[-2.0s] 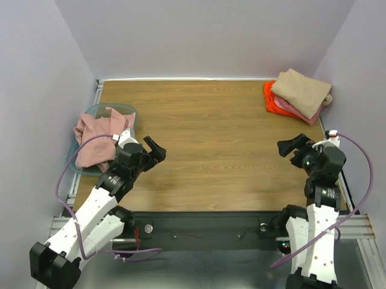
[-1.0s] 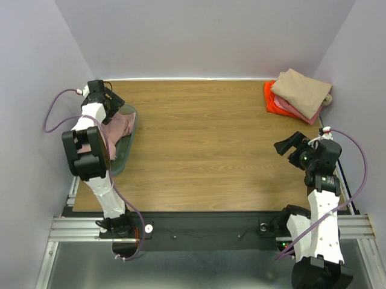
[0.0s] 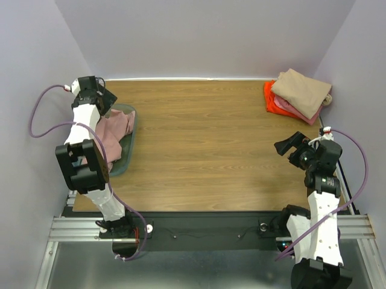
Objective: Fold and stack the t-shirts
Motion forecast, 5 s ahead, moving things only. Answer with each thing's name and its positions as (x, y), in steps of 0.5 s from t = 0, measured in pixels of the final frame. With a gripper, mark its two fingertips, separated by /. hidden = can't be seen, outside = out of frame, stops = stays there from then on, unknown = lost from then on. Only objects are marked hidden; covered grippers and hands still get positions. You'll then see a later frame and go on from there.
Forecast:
pink printed t-shirt: (104, 137) (104, 135) (108, 123) (139, 104) (220, 102) (236, 126) (222, 135) (222, 135) (222, 135) (221, 137) (223, 134)
robot's left gripper: (101, 117)/(113, 101) (117, 128)/(117, 128) (96, 85)/(96, 85) (124, 41)/(124, 41) (242, 46)/(242, 46) (158, 101)/(175, 91) (159, 129)/(175, 121) (170, 140)/(184, 131) (177, 133)/(179, 132) (176, 136)/(176, 136) (174, 120)/(174, 120)
robot's right gripper: (275, 143)/(289, 152) (275, 143)/(289, 152) (275, 143)/(289, 152) (275, 143)/(289, 152) (275, 143)/(289, 152) (284, 141)/(301, 153) (276, 149)/(291, 162) (264, 152)/(276, 164) (261, 150)/(272, 161) (262, 153)/(266, 156) (271, 135)/(271, 135)

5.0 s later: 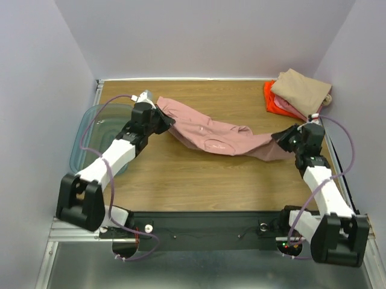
pink printed t-shirt: (223, 134) (220, 119) (217, 121) (216, 90) (223, 76) (222, 132) (222, 132) (221, 133) (214, 139) (205, 148) (205, 148)
robot's left gripper: (174, 120)/(174, 120) (148, 96)/(148, 96) (118, 60)/(118, 60) (149, 11)/(149, 11) (142, 67)/(142, 67) (159, 168)/(171, 160) (159, 150)/(173, 141) (171, 154)/(187, 146) (194, 197)/(209, 191) (224, 217)/(242, 216) (216, 183)/(236, 185)
robot's right gripper: (271, 134)/(271, 134) (313, 99)/(313, 99) (333, 67)/(333, 67) (309, 24)/(309, 24) (307, 63)/(307, 63) (275, 153)/(288, 165) (271, 143)/(285, 155) (245, 156)/(260, 165) (223, 140)/(240, 145) (208, 134)/(225, 133) (228, 119)/(247, 121)

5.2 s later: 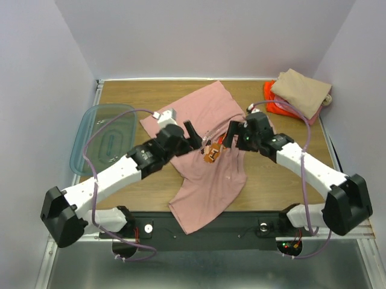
pink printed t-shirt: (205, 148) (205, 148) (211, 151) (215, 159) (212, 163) (213, 162) (214, 152) (212, 141) stops
robot's left gripper: (184, 146)/(203, 140) (167, 131)/(183, 125) (164, 144)/(180, 136) (178, 187)/(192, 179) (161, 156)/(178, 144) (162, 132)/(178, 123) (156, 119)/(172, 111) (155, 109)/(170, 100) (156, 105)/(174, 97) (145, 181)/(161, 168) (135, 186)/(149, 170)
robot's right gripper: (222, 143)/(240, 146) (222, 158)/(240, 163) (243, 149)/(259, 159) (257, 150)/(273, 160) (255, 119)/(273, 126) (240, 113)/(257, 116) (234, 97)/(250, 94) (233, 91)/(249, 85) (232, 85)/(250, 80) (241, 140)/(260, 142) (244, 139)/(263, 142)

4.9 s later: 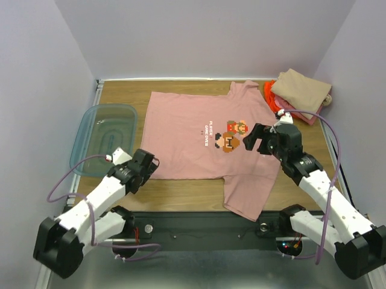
pink printed t-shirt: (212, 141) (212, 141) (212, 141) (212, 141) (212, 141) (212, 141) (212, 140) (213, 136) (213, 131) (212, 127) (212, 125)
robot's left gripper: (137, 184)/(151, 168) (133, 184)/(144, 170) (141, 173)/(143, 171) (142, 171)/(142, 171) (140, 171)/(140, 171) (140, 171)/(140, 171) (141, 170)/(141, 170) (144, 162)/(144, 162) (143, 146)/(143, 146) (145, 135)/(145, 135) (141, 130)/(141, 130)
robot's right gripper: (244, 138)/(263, 141) (244, 140)/(262, 143) (243, 149)/(262, 153) (239, 177)/(259, 180) (237, 211)/(258, 210) (245, 215)/(251, 215) (249, 211)/(249, 211) (251, 176)/(251, 176) (255, 149)/(255, 149) (258, 134)/(258, 134) (259, 130)/(259, 131)

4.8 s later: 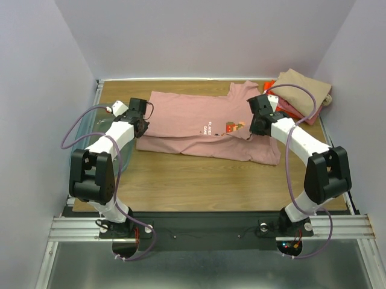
pink printed t-shirt: (212, 125) (212, 125) (212, 125) (212, 125) (212, 122) (212, 122) (212, 122) (214, 131) (214, 142) (213, 146) (213, 146)
robot's left gripper: (141, 130)/(141, 130) (144, 129)/(144, 129) (143, 129)/(156, 117) (157, 130)/(171, 119) (155, 145)/(169, 135) (154, 143)/(168, 133) (159, 142)/(174, 133) (161, 154)/(174, 143) (167, 181)/(179, 169) (157, 175)/(171, 161) (153, 162)/(169, 148)
robot's right gripper: (259, 131)/(259, 131) (258, 127)/(259, 127) (249, 118)/(262, 121) (239, 132)/(257, 137) (227, 122)/(243, 127) (223, 106)/(239, 111) (243, 135)/(260, 142) (256, 153)/(272, 163) (266, 165)/(280, 179) (266, 147)/(281, 160) (258, 144)/(273, 156)

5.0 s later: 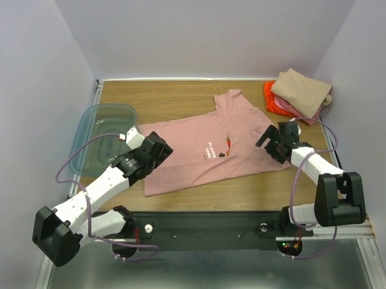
pink printed t-shirt: (213, 146) (220, 149) (220, 149) (220, 149) (221, 151) (224, 153) stops
robot's left gripper: (153, 162)/(169, 148) (147, 158)/(162, 144) (143, 149)/(158, 136) (148, 141)/(164, 129) (146, 140)/(162, 128) (146, 135)/(162, 124) (149, 125)/(162, 115) (148, 127)/(159, 119) (154, 124)/(154, 124) (155, 128)/(155, 128) (157, 127)/(157, 127)
robot's right gripper: (258, 144)/(273, 156) (277, 160)/(288, 177) (277, 147)/(289, 163) (256, 137)/(269, 149) (268, 153)/(280, 168) (271, 143)/(285, 157) (262, 134)/(277, 145) (261, 135)/(276, 145) (260, 124)/(276, 134) (245, 99)/(261, 104) (243, 90)/(256, 92)

